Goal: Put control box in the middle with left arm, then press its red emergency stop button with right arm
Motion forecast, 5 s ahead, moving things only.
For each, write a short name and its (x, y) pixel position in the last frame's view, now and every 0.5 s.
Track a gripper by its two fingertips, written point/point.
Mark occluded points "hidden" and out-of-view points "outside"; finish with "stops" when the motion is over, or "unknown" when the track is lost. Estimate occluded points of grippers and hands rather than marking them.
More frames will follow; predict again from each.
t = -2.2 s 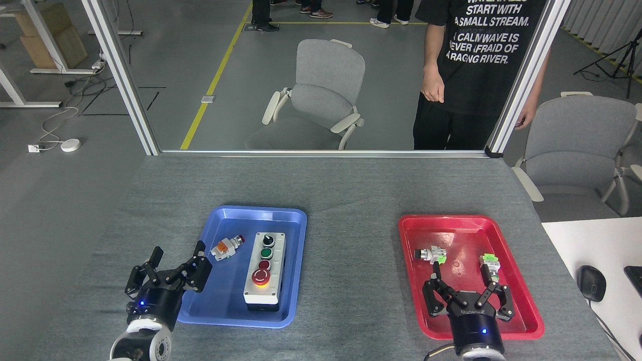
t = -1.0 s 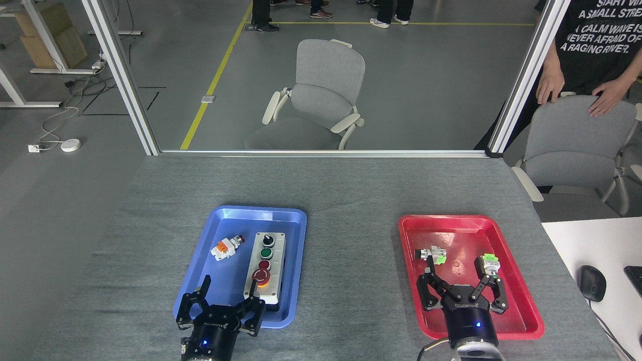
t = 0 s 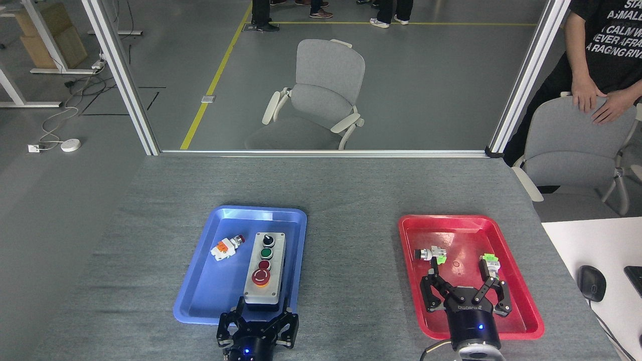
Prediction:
grey control box with buttons: (265, 271) (265, 271) (266, 268) (268, 258) (285, 243) (316, 234) (343, 242) (356, 247) (359, 254) (361, 263) (357, 265)
robot's left gripper: (242, 297)/(281, 296) (244, 292)/(282, 291) (246, 279)/(282, 279) (264, 269)/(264, 269) (275, 244)/(275, 244) (315, 246)/(315, 246) (339, 247)/(339, 247) (353, 252)/(353, 252) (357, 262)/(357, 262) (345, 265)/(366, 276) (335, 267)/(366, 284)

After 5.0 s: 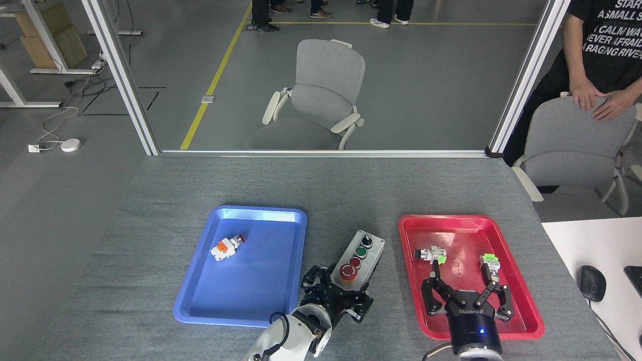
robot's left gripper: (335, 267)/(366, 283) (338, 277)/(371, 295) (297, 266)/(333, 280) (223, 239)/(261, 241) (176, 230)/(215, 225) (162, 229)/(201, 222) stops
robot's right gripper: (480, 263)/(436, 261) (475, 262)/(431, 260) (459, 264)/(417, 263) (445, 256)/(407, 256) (395, 254)/(390, 255) (369, 253)/(369, 253) (346, 258)/(346, 258) (336, 266)/(336, 266) (340, 268)/(340, 268) (341, 268)/(341, 268) (366, 248)/(349, 251)

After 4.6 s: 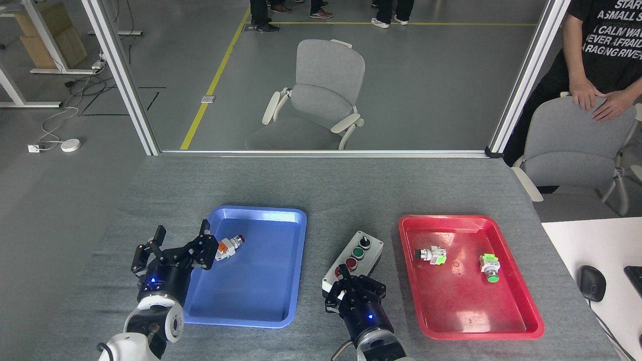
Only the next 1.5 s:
robot's right gripper: (341, 268)/(341, 268) (394, 240)/(359, 246) (463, 242)/(422, 241) (493, 245)/(451, 243)

